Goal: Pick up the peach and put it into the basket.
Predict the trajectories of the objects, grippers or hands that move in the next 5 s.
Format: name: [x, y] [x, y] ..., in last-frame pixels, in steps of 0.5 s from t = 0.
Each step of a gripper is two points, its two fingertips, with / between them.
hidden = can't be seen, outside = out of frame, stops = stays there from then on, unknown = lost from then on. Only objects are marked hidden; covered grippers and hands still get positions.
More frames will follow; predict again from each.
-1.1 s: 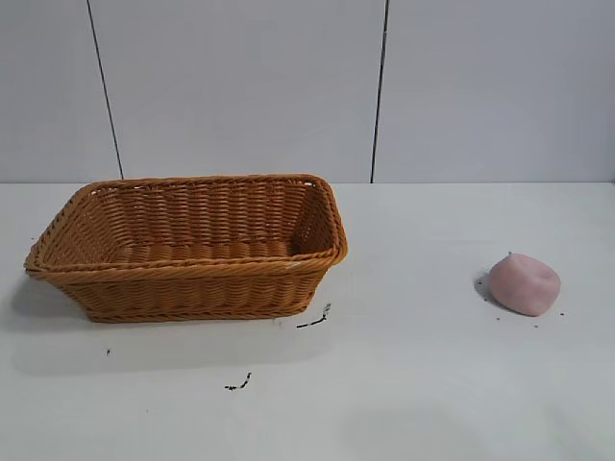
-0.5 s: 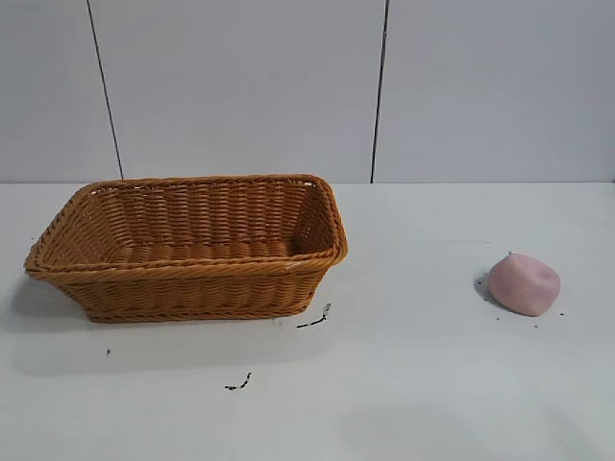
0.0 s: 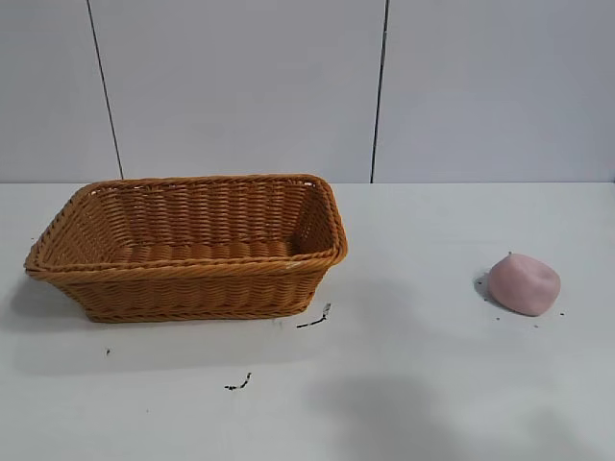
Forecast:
pink peach: [524, 284] [524, 284] [524, 284] [524, 284] [527, 283] [525, 234] [512, 125] [359, 151] [240, 199] [225, 244] [219, 247]
black robot gripper: outside outside [510, 229]/[602, 222] [484, 277]/[573, 270] [485, 293]/[549, 283] [498, 243]/[533, 230] [489, 131]/[524, 118] [338, 156]/[371, 144] [222, 205]/[252, 192] [195, 223]/[258, 206] [225, 145]/[305, 134]

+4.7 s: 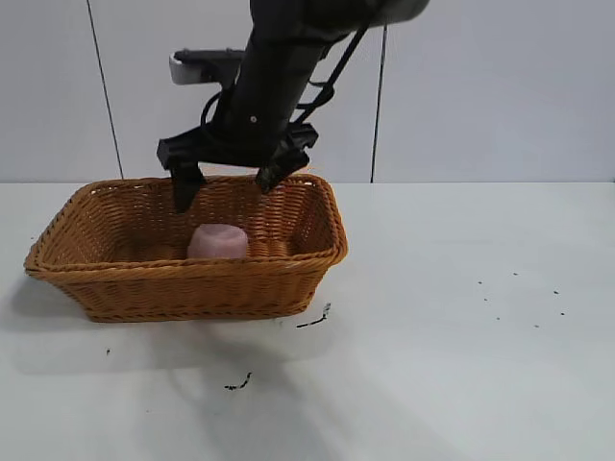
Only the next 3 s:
black robot gripper: [182, 212]/[263, 193] [251, 112]/[331, 105] [379, 121]/[460, 120] [471, 128]/[553, 131] outside outside outside

